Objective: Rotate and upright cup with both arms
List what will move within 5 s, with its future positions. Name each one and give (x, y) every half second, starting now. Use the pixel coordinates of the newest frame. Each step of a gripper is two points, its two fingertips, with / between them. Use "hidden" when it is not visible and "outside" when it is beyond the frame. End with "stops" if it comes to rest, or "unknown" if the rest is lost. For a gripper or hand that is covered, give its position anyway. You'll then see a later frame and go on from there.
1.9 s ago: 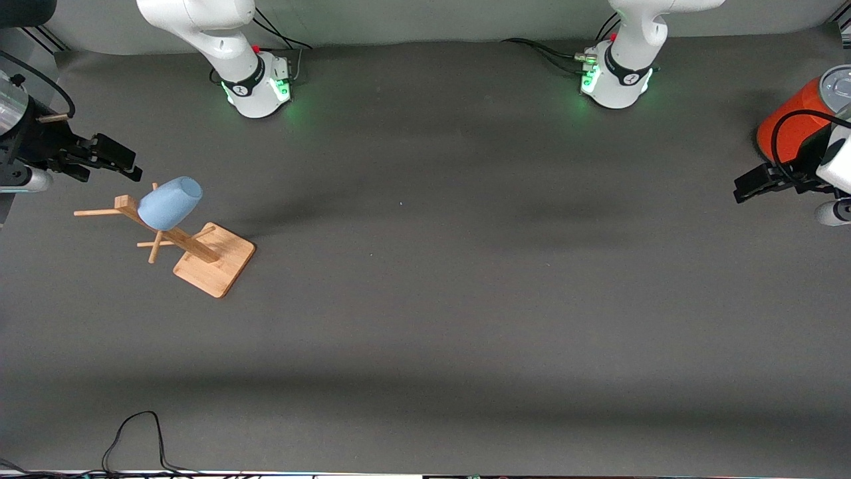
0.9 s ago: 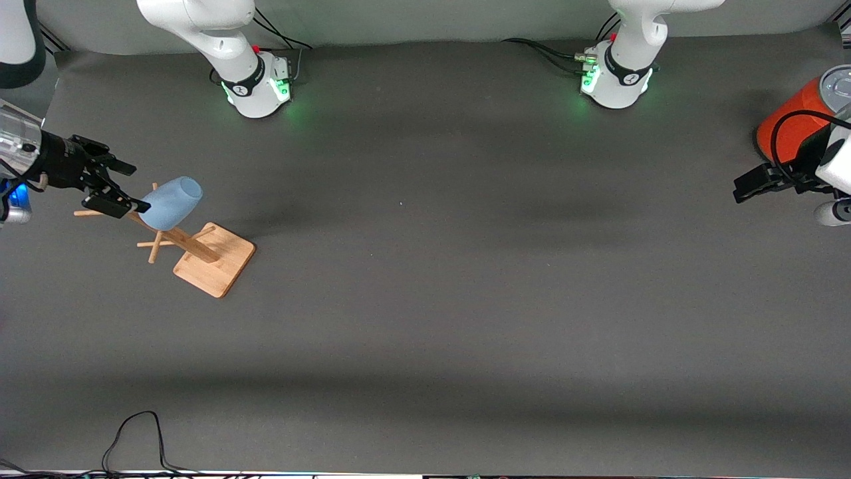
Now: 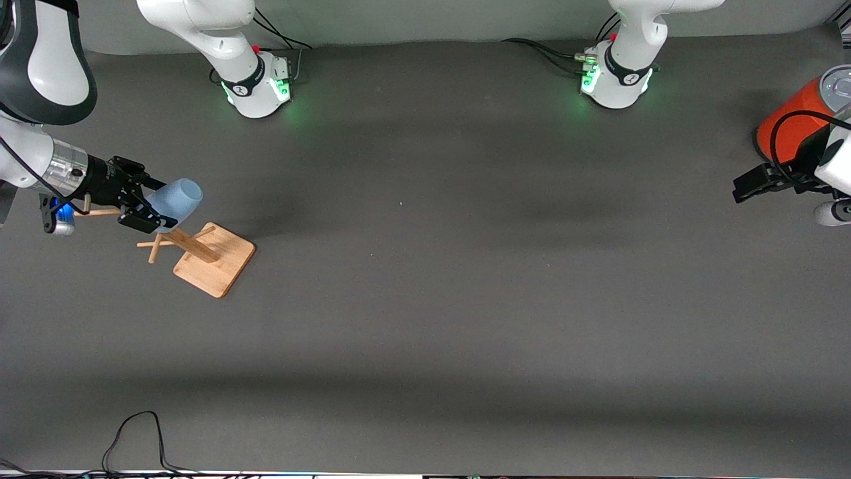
light blue cup: (170, 204) (171, 206) (172, 205) (181, 196) (206, 188) (288, 195) (370, 203) (428, 207) (445, 200) (444, 208) (445, 210)
robot's right gripper: (164, 189)/(174, 222) (169, 191)/(178, 223) (172, 193)/(179, 221) (165, 180)/(172, 210) (206, 171)/(212, 203) (300, 179)/(308, 212) (374, 191)/(384, 220) (423, 196)/(430, 222) (440, 186)/(449, 210) (442, 191)/(452, 217) (440, 193)/(451, 222)

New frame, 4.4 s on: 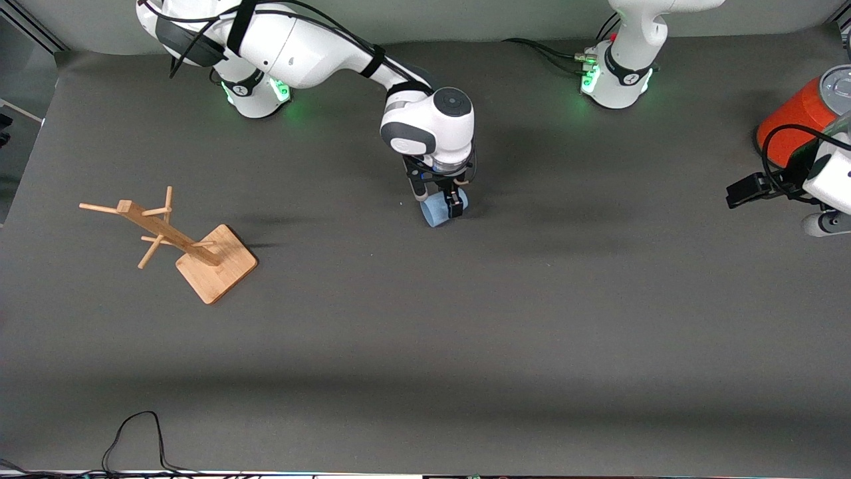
robot's left gripper: (731, 203)/(786, 195) (731, 203)/(786, 195) (729, 203)/(784, 194) (689, 203)/(743, 194) (554, 218)/(602, 202) (441, 245)/(480, 229) (422, 246)/(456, 235) (435, 224)/(465, 223) (438, 218)/(463, 219) (455, 220)/(460, 221) (468, 233)/(470, 233)
robot's right gripper: (442, 191)/(451, 216) (442, 193)/(453, 222) (399, 197)/(418, 228) (305, 202)/(333, 233) (176, 198)/(213, 220) (90, 206)/(133, 216) (84, 210)/(130, 214) (86, 218)/(134, 218) (80, 215)/(128, 214) (72, 213)/(121, 212) (57, 209)/(106, 208)

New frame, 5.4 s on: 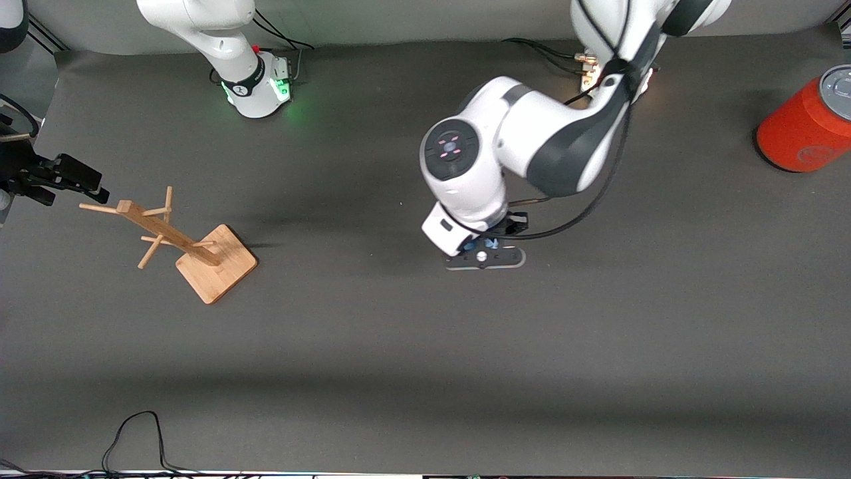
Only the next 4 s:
robot's left gripper: (494, 239)/(498, 239) (481, 254)/(484, 253) (471, 252)/(474, 251) (467, 255)/(469, 255) (458, 261)/(485, 253) (491, 267)/(532, 252) (636, 244)/(685, 232) (738, 224)/(792, 213) (756, 223)/(811, 214)
robot's right gripper: (55, 201)/(105, 199) (51, 200)/(102, 198) (64, 198)/(114, 197) (65, 200)/(115, 200) (66, 202)/(116, 201) (67, 200)/(117, 200) (72, 200)/(123, 199) stops

